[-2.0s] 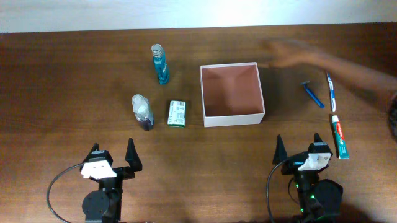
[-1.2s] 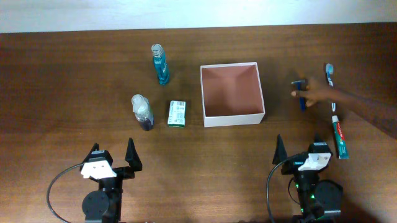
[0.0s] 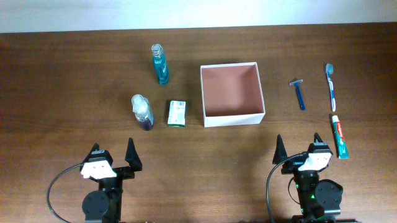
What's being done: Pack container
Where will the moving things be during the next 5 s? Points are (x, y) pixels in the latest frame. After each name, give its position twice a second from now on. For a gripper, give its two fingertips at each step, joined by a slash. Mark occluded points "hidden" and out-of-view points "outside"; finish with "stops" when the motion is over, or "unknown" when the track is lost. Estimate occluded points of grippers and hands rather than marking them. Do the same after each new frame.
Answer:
robot's left gripper: (98, 145)/(130, 140) (98, 145)/(130, 140) (98, 145)/(130, 140) (98, 145)/(130, 140) (98, 145)/(130, 140) (100, 144)/(131, 139) (94, 135)/(128, 133) (78, 126)/(118, 126) (79, 79)/(119, 78) (83, 48)/(125, 53) (96, 44)/(133, 46)

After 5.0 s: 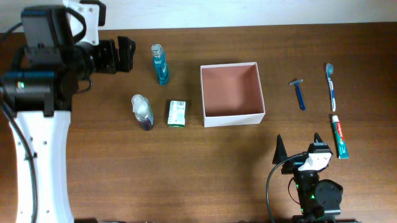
robot's left gripper: (96, 44)/(133, 46) (105, 65)/(139, 64) (112, 71)/(145, 71) (116, 87)/(148, 86) (130, 97)/(160, 99) (129, 102)/(159, 102) (131, 104)/(158, 104) (128, 105)/(155, 104) (132, 105)/(152, 104) (132, 108)/(150, 107) (132, 103)/(150, 102)

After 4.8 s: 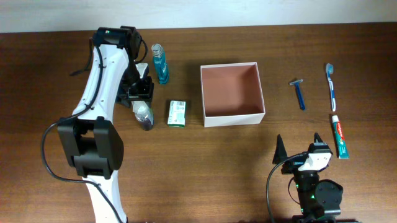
clear bottle with purple liquid: (143, 112) (143, 112) (143, 112) (143, 112) (143, 112) (143, 112) (143, 112) (142, 113) (141, 103) (148, 72) (186, 65)
robot's left gripper: (132, 108)/(150, 107) (131, 102)/(150, 101) (131, 102)/(149, 102) (132, 103)/(150, 102) (131, 102)/(149, 102) (131, 103)/(150, 102) (131, 107)/(149, 106) (136, 106)/(145, 106) (136, 100)/(145, 100) (137, 59)/(147, 59) (188, 38)/(197, 40)

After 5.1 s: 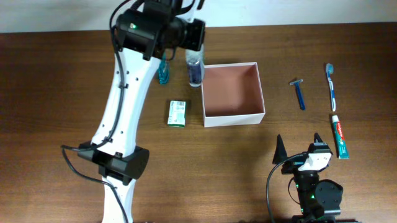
clear bottle with purple liquid: (195, 65) (205, 59) (215, 69) (215, 71) (214, 73) (213, 75) (210, 75) stops
robot's left gripper: (195, 32)/(204, 34) (208, 28)/(213, 29) (217, 40)/(222, 41) (218, 45)/(223, 46) (217, 47)/(222, 48) (214, 49)/(222, 50) (212, 53)/(221, 54) (209, 53)/(220, 55) (207, 41)/(222, 45) (167, 27)/(185, 28) (148, 39)/(167, 40)

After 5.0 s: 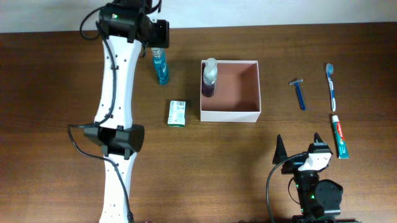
teal mouthwash bottle: (160, 64) (160, 64) (160, 64) (160, 64) (160, 64) (160, 64) (161, 64) (164, 51) (181, 22) (228, 33) (231, 59)
robot's left gripper: (148, 39)/(167, 40) (152, 52)/(169, 53) (153, 59)/(170, 59) (151, 59)/(167, 60) (152, 59)/(165, 60) (154, 59)/(165, 60) (157, 59)/(165, 60) (159, 47)/(169, 47) (169, 8)/(181, 9) (230, 23)/(242, 27) (225, 49)/(235, 52)

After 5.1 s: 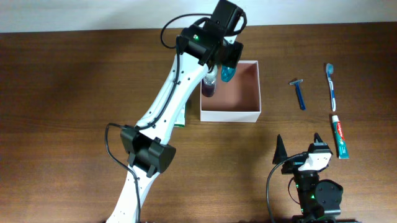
teal mouthwash bottle: (229, 64) (226, 76) (223, 77) stops
robot's left gripper: (224, 53)/(234, 56) (221, 66)/(231, 69) (220, 67)/(230, 70) (220, 63)/(233, 67) (221, 56)/(236, 60) (221, 22)/(243, 27) (136, 27)/(171, 28) (112, 55)/(147, 53) (146, 86)/(177, 85) (158, 108)/(185, 107) (161, 117)/(185, 116)

